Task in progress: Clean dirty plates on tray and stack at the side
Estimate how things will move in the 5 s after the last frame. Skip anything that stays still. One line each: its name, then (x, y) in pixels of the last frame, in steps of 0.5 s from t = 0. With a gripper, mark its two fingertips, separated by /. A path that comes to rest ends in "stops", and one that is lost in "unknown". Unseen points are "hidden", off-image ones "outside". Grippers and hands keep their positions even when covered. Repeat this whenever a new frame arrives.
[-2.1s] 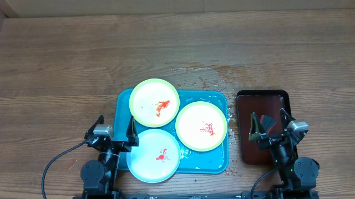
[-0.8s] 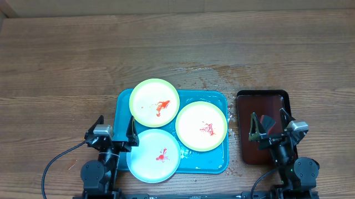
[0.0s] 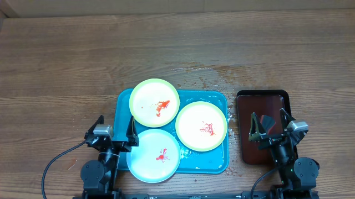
robot's left gripper: (104, 117)/(132, 117) (104, 117)/(132, 117) (104, 117)/(132, 117) (104, 117)/(132, 117) (104, 117)/(132, 117) (104, 117)/(132, 117) (104, 117)/(132, 117) (124, 119)/(149, 125) (139, 95)/(163, 101) (166, 101)/(191, 109) (163, 111)/(190, 112)
robot's right gripper: (254, 114)/(282, 110) (254, 114)/(282, 110) (254, 114)/(282, 110) (254, 113)/(282, 110) (253, 115)/(280, 113) (238, 114)/(260, 117) (234, 136)/(260, 145) (233, 133)/(259, 141) (232, 131)/(256, 139) (231, 129)/(256, 137) (247, 118)/(273, 133)

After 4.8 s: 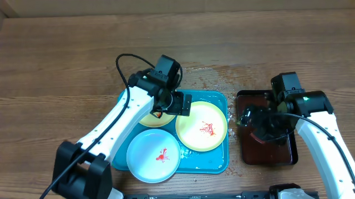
red and dark green sponge: (263, 129) (263, 130) (262, 131) (262, 131) (260, 129) (256, 124) (253, 126) (259, 113) (265, 114) stops
robot's left gripper: (162, 109)/(188, 110) (167, 112)/(194, 115) (166, 111)/(192, 114) (167, 109)/(193, 112) (170, 106)/(193, 109) (168, 105)/(195, 110) (176, 107)/(188, 109) (179, 113)/(187, 115) (180, 116)/(190, 119) (175, 126)/(185, 128) (173, 124)/(182, 125)
robot's right gripper: (242, 124)/(268, 137) (248, 117)/(272, 133) (265, 126)/(277, 136) (264, 129)/(272, 134) (261, 127)/(261, 127) (258, 121)/(259, 121) (255, 125)/(255, 126) (262, 111)/(262, 111) (270, 113)/(270, 113) stops

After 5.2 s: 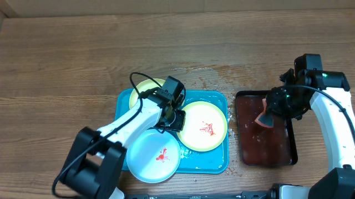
red and dark green sponge: (266, 116) (260, 111) (245, 109) (222, 127) (210, 129) (203, 131) (206, 131) (216, 131) (212, 137) (197, 134) (193, 122)
robot's left gripper: (174, 127)/(181, 127) (180, 127)/(180, 127) (181, 125)/(181, 125) (181, 125)/(181, 125) (180, 126)/(180, 126) (180, 126)/(180, 126) (180, 126)/(181, 126) stops
robot's right gripper: (269, 113)/(269, 113) (269, 112)/(269, 113) (245, 107)/(245, 107) (212, 135)/(212, 135) (210, 125)/(210, 125) (201, 133)/(201, 133) (202, 132)/(202, 132) (228, 126)/(229, 126) (208, 137)/(208, 137) (194, 126)/(194, 126) (199, 120)/(199, 120)

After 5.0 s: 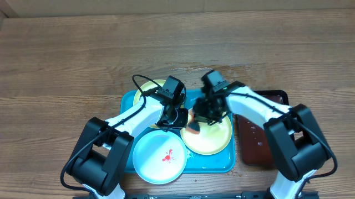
red and dark green sponge: (193, 122) (217, 124) (216, 138) (194, 132) (196, 125) (212, 125) (225, 127) (243, 126) (260, 125) (264, 129) (265, 129)
robot's right gripper: (199, 120)/(199, 120) (224, 123)/(224, 123) (216, 138)/(216, 138) (193, 127)/(193, 127) (202, 121)/(202, 121) (219, 123)/(219, 123) (214, 129)/(214, 129) (254, 124)/(254, 124) (280, 118)/(280, 118) (261, 123)/(276, 130) (260, 106)/(287, 119)

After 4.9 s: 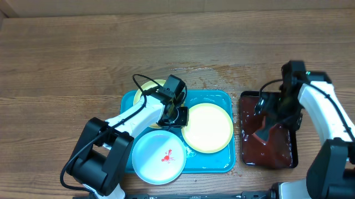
yellow plate: (207, 128) (212, 118) (229, 115) (246, 113) (253, 113) (259, 112) (259, 111) (263, 108) (263, 99) (265, 99) (266, 105)
robot's left gripper: (184, 125)/(184, 125) (187, 115)/(187, 115) (202, 101)/(202, 101) (222, 98)/(222, 98) (229, 97)/(229, 97) (238, 96)/(238, 96) (238, 93)/(238, 93) (256, 95)/(256, 95) (258, 85)/(258, 85) (259, 84)/(259, 85) (264, 96)/(264, 96)
robot's right gripper: (258, 116)/(284, 128) (270, 82)/(299, 95) (283, 59)/(316, 72) (286, 49)/(321, 61) (293, 34)/(330, 45) (291, 30)/(326, 41) (290, 31)/(325, 42) (290, 30)/(325, 41) (289, 31)/(325, 42) stops

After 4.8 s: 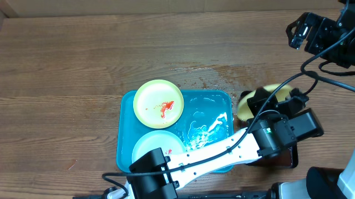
yellow plate: (265, 103) (267, 107) (269, 112) (271, 116) (267, 111) (257, 102) (239, 87) (184, 81) (133, 83) (99, 105) (86, 115)
robot's left gripper: (260, 91)/(261, 91) (253, 77)/(253, 77) (256, 91)/(256, 91) (263, 105)/(263, 105) (267, 111)/(267, 111) (256, 96)/(257, 96) (211, 78)/(211, 78) (164, 70)/(165, 70) (99, 101)/(100, 101) (68, 127)/(68, 127) (76, 146)/(81, 134)
robot's right gripper: (289, 33)/(324, 44) (289, 33)/(324, 45) (288, 34)/(323, 45) (288, 34)/(323, 45) (287, 35)/(322, 47) (286, 38)/(321, 50) (284, 40)/(318, 51) stops

